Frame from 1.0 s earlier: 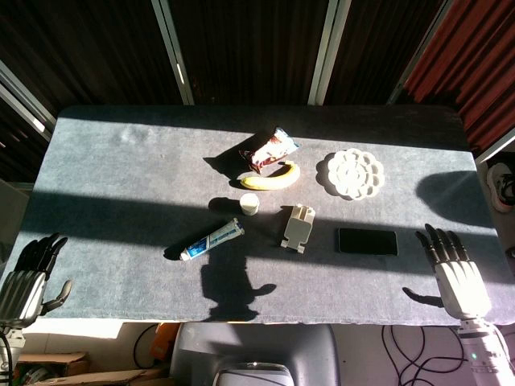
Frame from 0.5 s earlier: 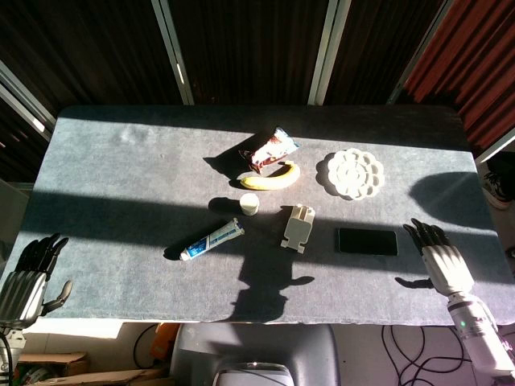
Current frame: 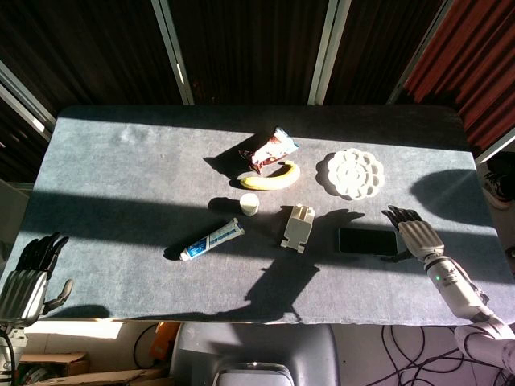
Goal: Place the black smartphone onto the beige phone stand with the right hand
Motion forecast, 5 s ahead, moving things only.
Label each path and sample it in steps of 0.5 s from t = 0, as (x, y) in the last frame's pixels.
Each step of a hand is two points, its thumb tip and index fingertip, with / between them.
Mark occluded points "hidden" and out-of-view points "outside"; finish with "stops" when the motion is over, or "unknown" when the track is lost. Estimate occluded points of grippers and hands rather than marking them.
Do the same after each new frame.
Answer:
black smartphone: (368, 242) (368, 242) (368, 242) (369, 241) (373, 240) (373, 240) (376, 239) (379, 226) (376, 213) (341, 209) (321, 210)
right robot hand: (381, 259)/(382, 211) (374, 260)/(374, 223) (371, 259)/(372, 225) (373, 257)/(373, 226) (374, 257)/(378, 226) (375, 257)/(380, 226) (378, 256)/(381, 224) (385, 243)/(381, 212) (385, 229)/(373, 201) (339, 228)/(327, 202) (319, 230)/(303, 207)

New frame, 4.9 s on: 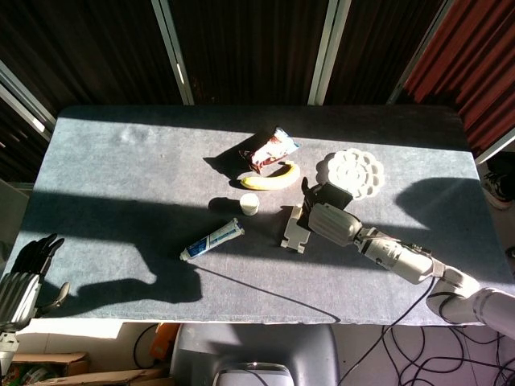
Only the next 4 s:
black smartphone: (324, 208) (308, 216) (303, 224) (301, 225) (302, 225) (305, 225) stops
right robot hand: (322, 229)/(306, 205) (310, 234)/(290, 214) (307, 241)/(283, 220) (306, 243)/(281, 223) (307, 243)/(282, 222) (309, 243)/(284, 221) (311, 243)/(280, 216) (310, 244)/(276, 212) (309, 245)/(278, 211)

